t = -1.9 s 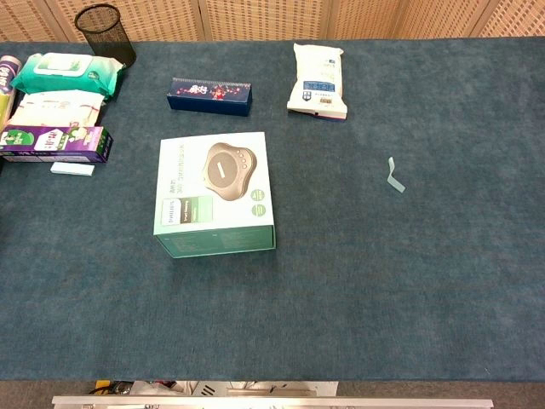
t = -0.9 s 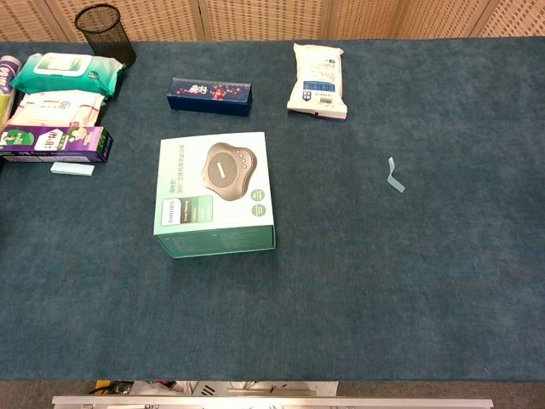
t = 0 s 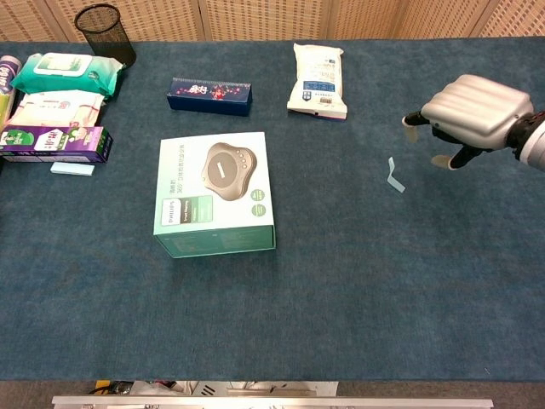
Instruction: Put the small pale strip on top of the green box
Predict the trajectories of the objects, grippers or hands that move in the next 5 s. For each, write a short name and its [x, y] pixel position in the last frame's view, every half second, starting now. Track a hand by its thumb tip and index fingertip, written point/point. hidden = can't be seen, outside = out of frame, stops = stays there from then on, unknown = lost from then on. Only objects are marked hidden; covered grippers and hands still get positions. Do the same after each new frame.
pale blue paper strip: [394, 177] [394, 177] [394, 177] [394, 177] [392, 180] [392, 181] [385, 180] [341, 160] [295, 168] [259, 173] [248, 174]
right robot hand: [433, 160]/[413, 140] [422, 174]/[404, 160] [401, 174]/[385, 163] [398, 179]/[385, 171] [394, 180]/[385, 174] [391, 181]/[388, 177] [386, 178]/[382, 174] [344, 156]/[340, 151] [296, 164]/[293, 159] [260, 169]/[256, 164] [248, 170]/[244, 166]

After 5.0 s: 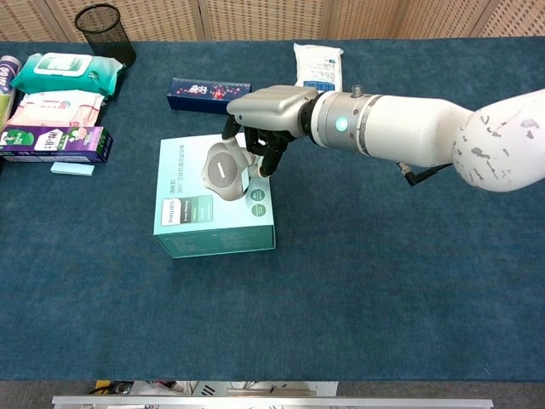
pale blue paper strip: [248, 174] [236, 175] [225, 171] [219, 167] [223, 166] stops
left robot hand: outside outside outside outside outside outside outside [48, 125]/[91, 92] [134, 137]/[178, 124] [168, 147]/[208, 136] [189, 156]/[228, 149]
right robot hand: [248, 170]/[244, 166] [239, 172]/[232, 165] [224, 169]/[214, 159] [220, 160]/[210, 151] [236, 137]/[227, 138] [282, 91]/[266, 94] [385, 38]/[356, 32] [468, 33]/[436, 25] [478, 44]/[446, 36] [479, 44]/[449, 36] [493, 42]/[463, 34]

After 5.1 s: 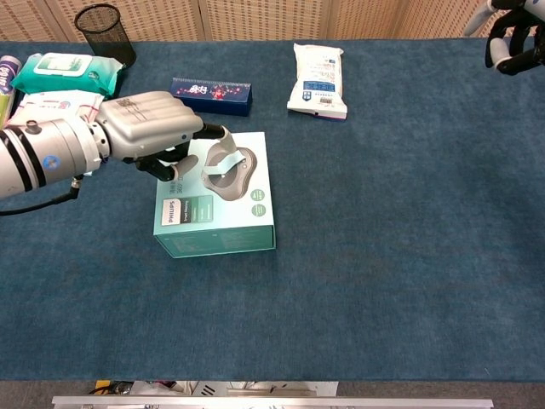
left robot hand: [195, 158]/[233, 153] [193, 164]/[229, 158] [196, 164]/[232, 158] [196, 163]/[233, 157] [197, 160]/[234, 154] [206, 168]/[242, 161] [208, 169]/[244, 163] [206, 171]/[241, 165] [205, 166]/[240, 160] [205, 165]/[240, 159] [204, 159]/[239, 154]
right robot hand: [496, 42]/[467, 33] [502, 41]/[471, 32] [508, 39]/[478, 29] [517, 38]/[485, 29] [524, 37]/[492, 26] [530, 37]/[498, 25] [535, 37]/[503, 25] [537, 37]/[505, 25] [543, 36]/[513, 22] [543, 38]/[516, 22] [543, 38]/[519, 23]

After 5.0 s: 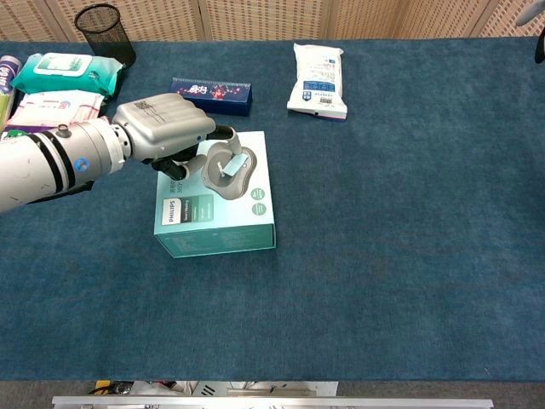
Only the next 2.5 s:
left robot hand: [204, 158]/[238, 153] [210, 164]/[244, 157] [211, 166]/[245, 158] [211, 165]/[244, 158] [167, 107]/[209, 84] outside

